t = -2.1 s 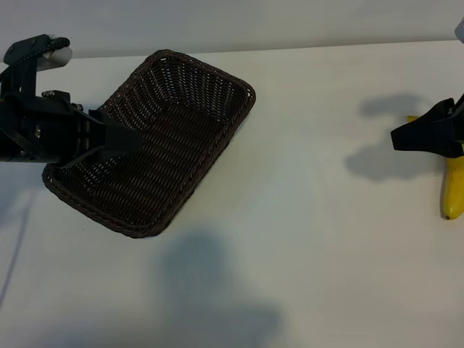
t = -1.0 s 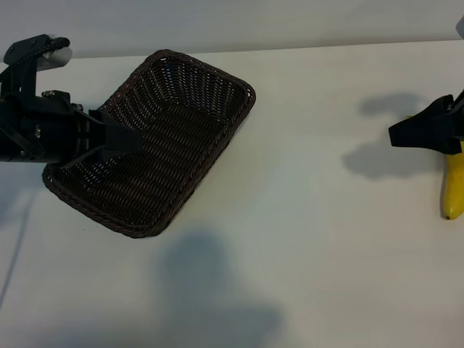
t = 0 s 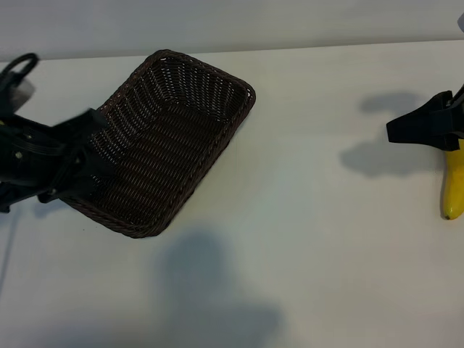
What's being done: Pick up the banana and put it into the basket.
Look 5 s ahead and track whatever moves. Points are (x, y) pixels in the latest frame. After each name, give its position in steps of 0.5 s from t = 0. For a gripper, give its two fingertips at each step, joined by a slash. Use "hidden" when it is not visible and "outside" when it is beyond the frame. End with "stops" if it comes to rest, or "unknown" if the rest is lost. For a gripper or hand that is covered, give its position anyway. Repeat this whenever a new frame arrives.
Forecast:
dark brown wicker basket: (149, 144) (149, 144) (149, 144) (149, 144) (149, 144) (146, 147) (142, 149) (153, 143) (174, 133) (209, 141) (243, 156)
robot's left gripper: (93, 184)/(111, 169) (74, 204)/(95, 182) (53, 229)/(79, 205) (66, 223)/(89, 198) (76, 230)/(94, 204) (80, 227)/(94, 206) (85, 224)/(90, 215) (86, 221)/(92, 213) (89, 176)/(97, 170) (119, 151)/(127, 148) (159, 166)/(167, 164)

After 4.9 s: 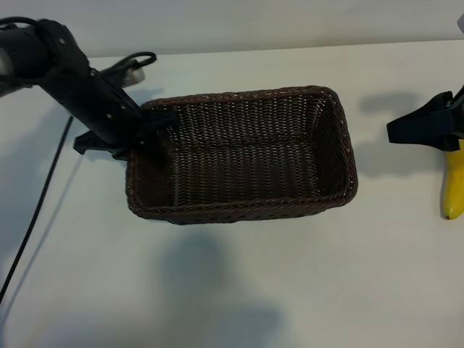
robot's left gripper: (154, 162)/(162, 160) (163, 166)/(170, 165) (162, 165)/(172, 163) (152, 165)/(183, 158) (114, 140)/(148, 137) (35, 103)/(73, 102) outside/(10, 96) outside outside outside outside

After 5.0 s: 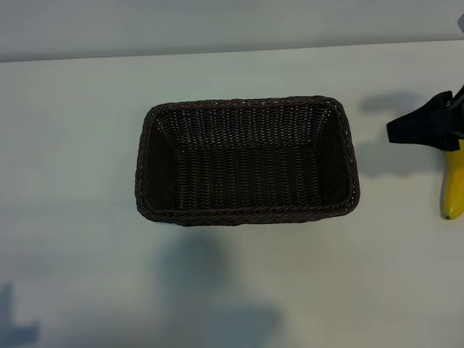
robot's right gripper: (392, 133)/(415, 129) (411, 96)/(437, 96) (450, 97)/outside (450, 123)/outside (456, 142)/outside (452, 145)/outside (451, 143)/outside (449, 142)/outside (444, 155)/outside (442, 158)/outside (447, 164)/outside

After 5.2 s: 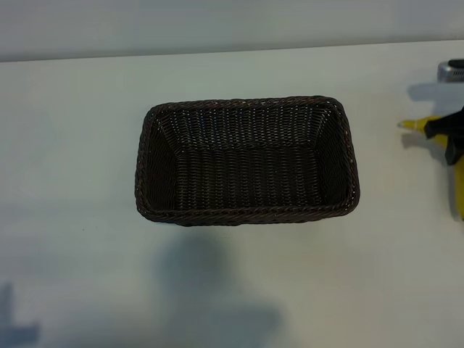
yellow banana: (455, 160) (463, 122) (403, 119) (321, 123) (282, 137) (270, 154) (260, 170) stops
robot's right gripper: (451, 160)/outside (463, 123)/outside (398, 122)/(424, 118) (308, 127)/(330, 114) (253, 128)/(265, 106) (253, 149)/(263, 128) (253, 159)/(271, 132) (261, 134)/(285, 111) (343, 81)/(375, 70) (430, 77)/outside (459, 60)/outside

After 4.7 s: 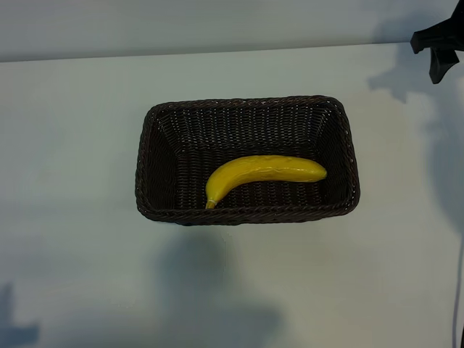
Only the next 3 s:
robot's right gripper: (436, 75)/outside outside outside outside outside outside outside

